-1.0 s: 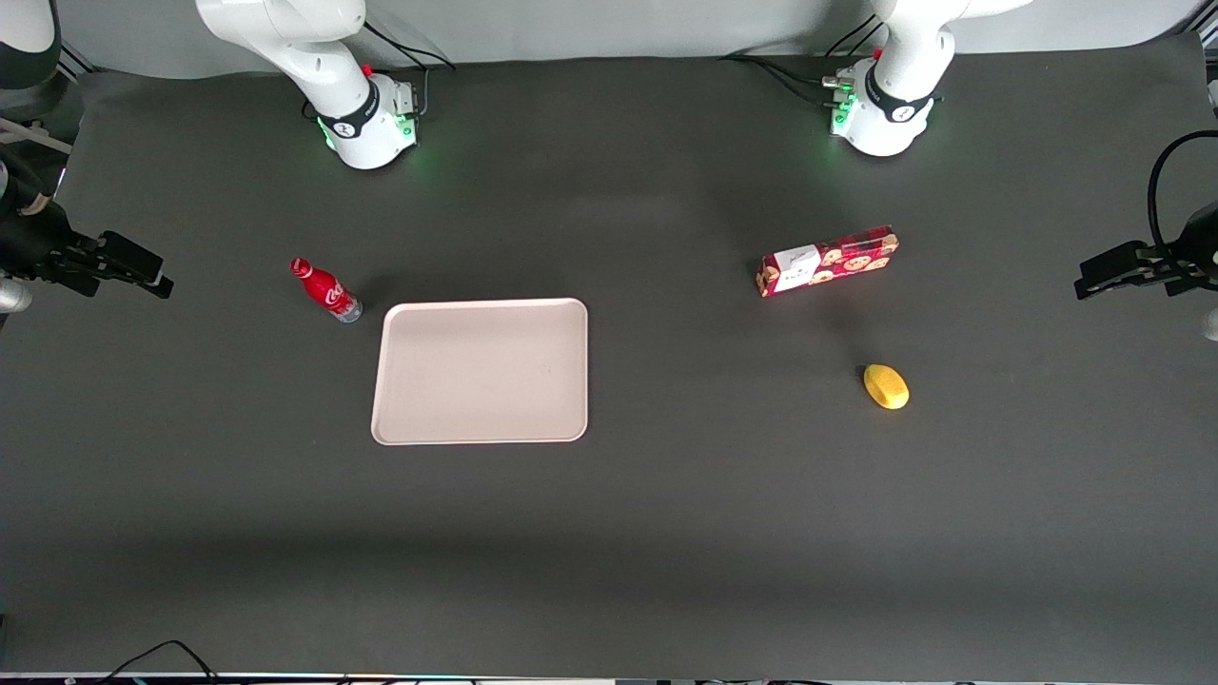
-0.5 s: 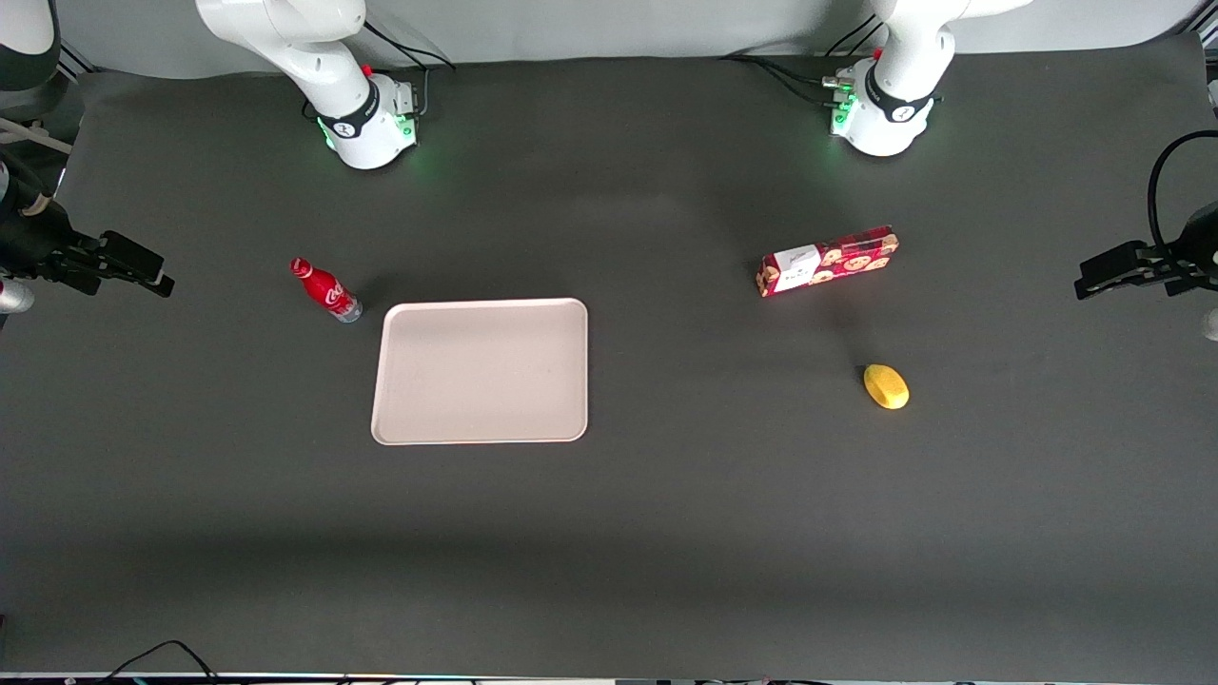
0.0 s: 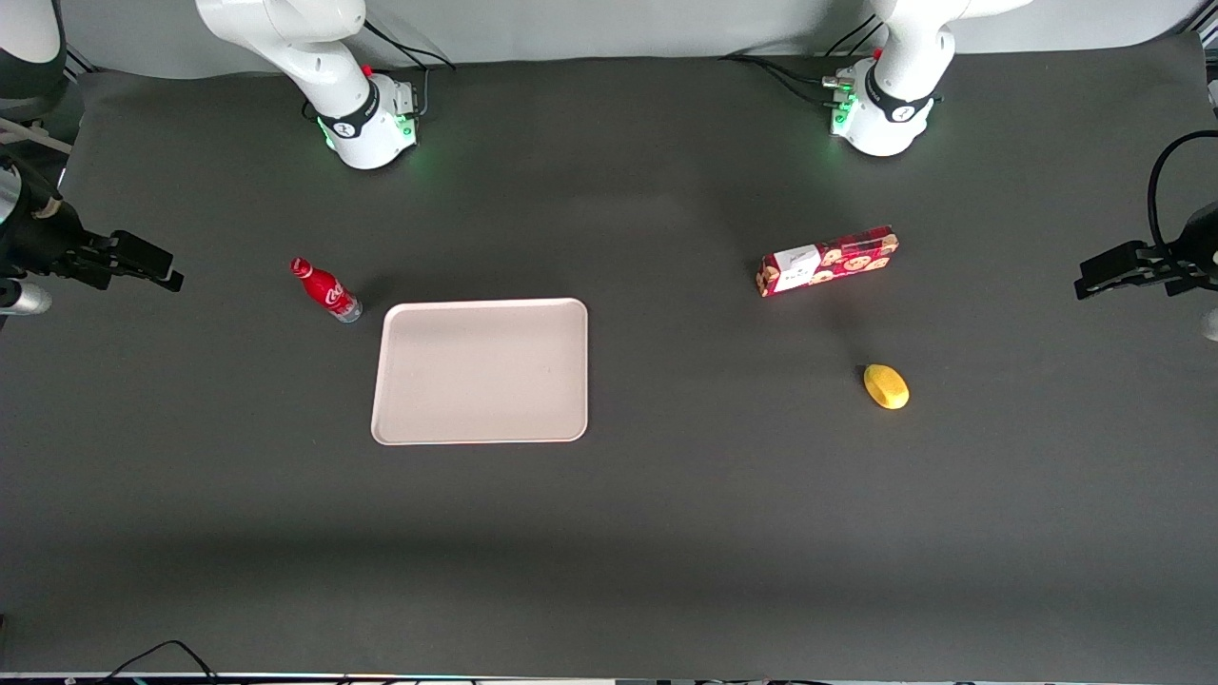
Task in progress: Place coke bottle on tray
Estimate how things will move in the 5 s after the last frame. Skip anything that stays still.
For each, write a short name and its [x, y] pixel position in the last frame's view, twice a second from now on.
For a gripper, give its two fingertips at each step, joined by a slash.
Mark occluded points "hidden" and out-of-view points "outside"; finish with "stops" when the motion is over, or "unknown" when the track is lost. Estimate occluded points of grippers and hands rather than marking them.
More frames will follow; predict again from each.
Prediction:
red coke bottle: [329, 293] [329, 293] [329, 293] [329, 293] [329, 293] [329, 293] [329, 293] [329, 293] [328, 290] [291, 272] [294, 277]
gripper: [113, 285]/[178, 286] [180, 259]/[240, 258] [239, 246]/[292, 246] [262, 251]/[312, 252] [270, 260]/[319, 261] [275, 269]/[323, 270] [277, 270]/[324, 271] [289, 273]/[317, 274] [295, 274]/[311, 275] [259, 257]/[277, 257] [197, 216]/[218, 214]

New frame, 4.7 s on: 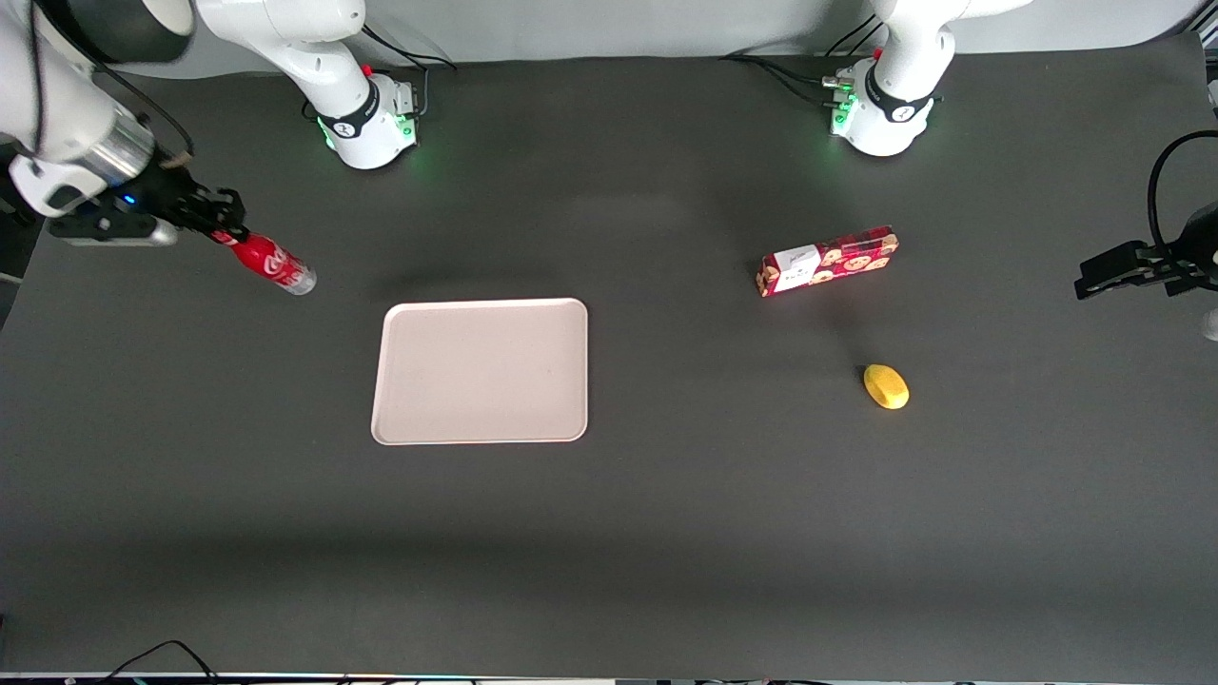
red coke bottle: [272, 263] [305, 285] [339, 307] [368, 339] [389, 377] stops
gripper: [229, 241]/[249, 241] [207, 221]/[228, 219] [299, 238]/[321, 235] [337, 338]/[357, 336] [357, 367]/[376, 366] [362, 368]/[381, 366] [343, 368]/[397, 363] [326, 365]/[384, 361] [220, 297]/[287, 293] [190, 264]/[254, 262] [118, 299]/[183, 306]

